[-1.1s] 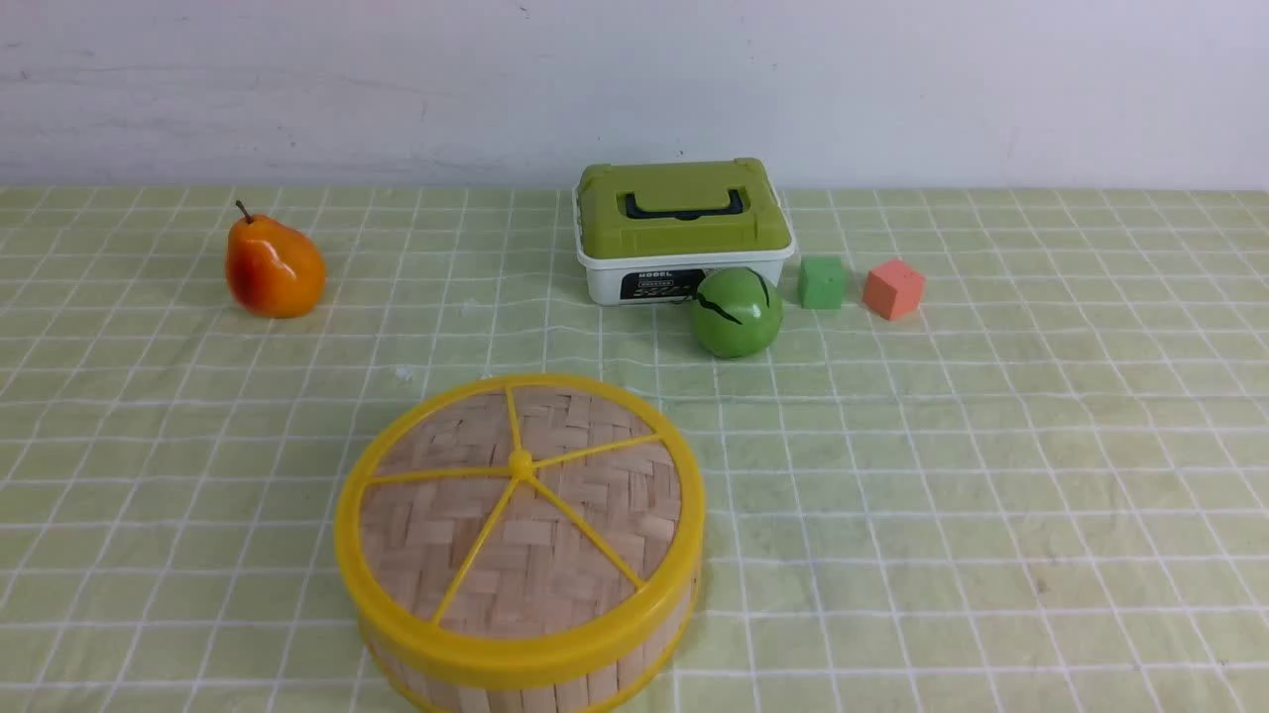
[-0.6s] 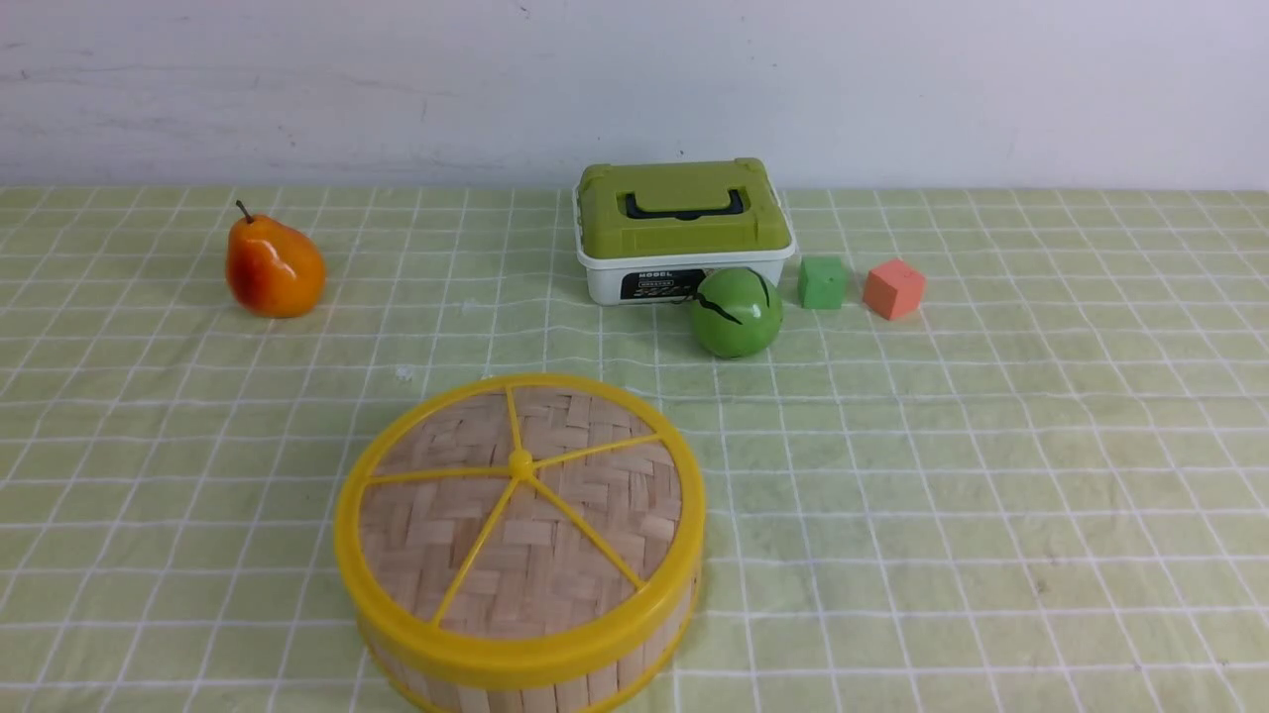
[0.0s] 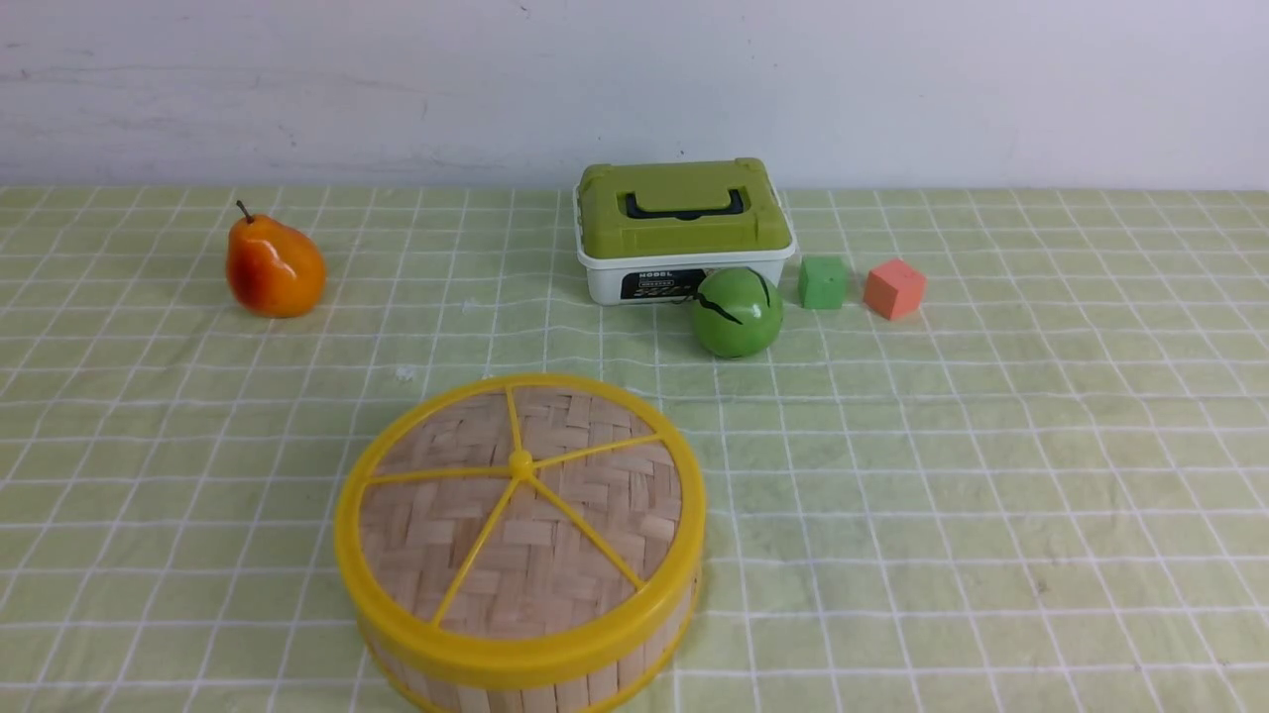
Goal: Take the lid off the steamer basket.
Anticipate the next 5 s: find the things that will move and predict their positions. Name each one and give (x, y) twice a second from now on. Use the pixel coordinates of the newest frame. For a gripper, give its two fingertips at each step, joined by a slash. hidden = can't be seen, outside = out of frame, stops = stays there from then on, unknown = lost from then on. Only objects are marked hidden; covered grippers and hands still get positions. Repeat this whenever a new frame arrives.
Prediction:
yellow-rimmed woven steamer lid: (520, 507) (520, 507) (520, 507) (520, 507) (520, 507) (520, 507) (520, 507) (520, 507) (535, 487) (604, 425) (905, 269)
robot's right gripper: outside outside outside outside outside (962, 311)/(965, 308) (586, 341)/(598, 332) (479, 463)/(538, 420) (473, 477)/(503, 457) (517, 358)/(530, 348) (902, 189)/(918, 181)

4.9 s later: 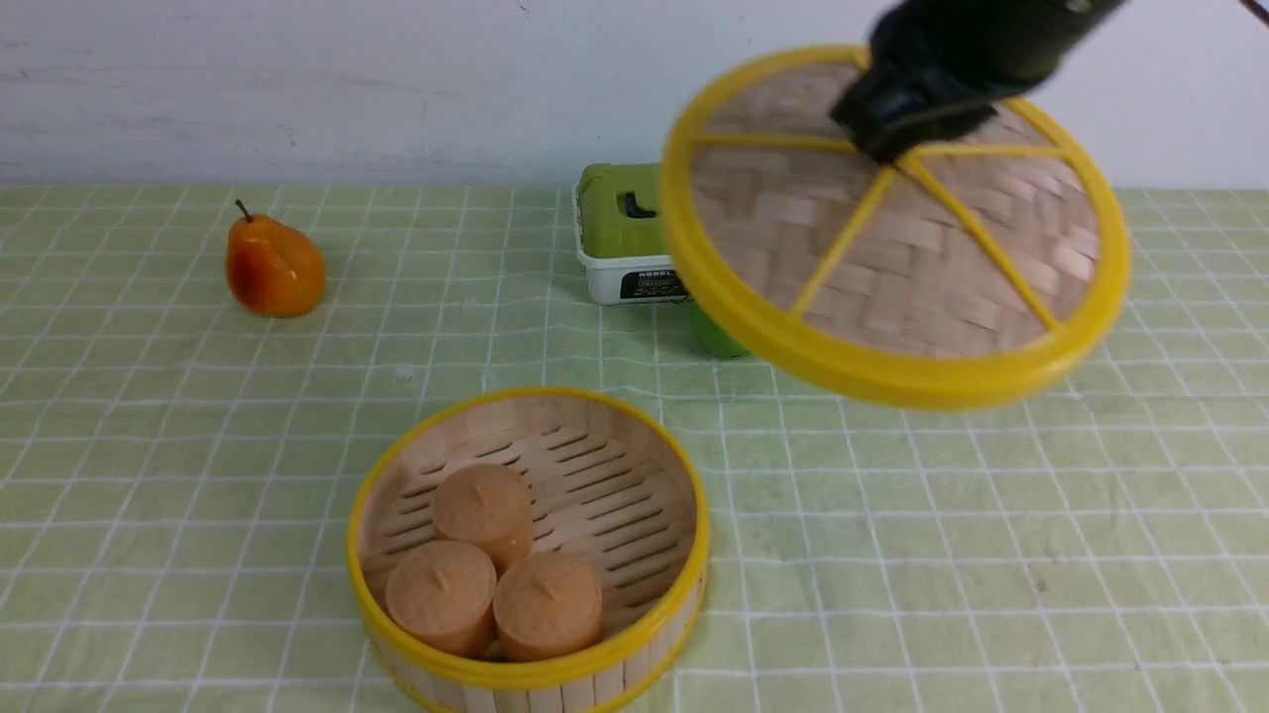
yellow-rimmed woven steamer lid: (894, 226) (972, 551) (946, 568) stops
robot's right gripper: (841, 137)/(857, 129) (944, 474)/(958, 471) (909, 492)/(966, 478) (1138, 321)/(1181, 310) outside outside outside outside outside stops

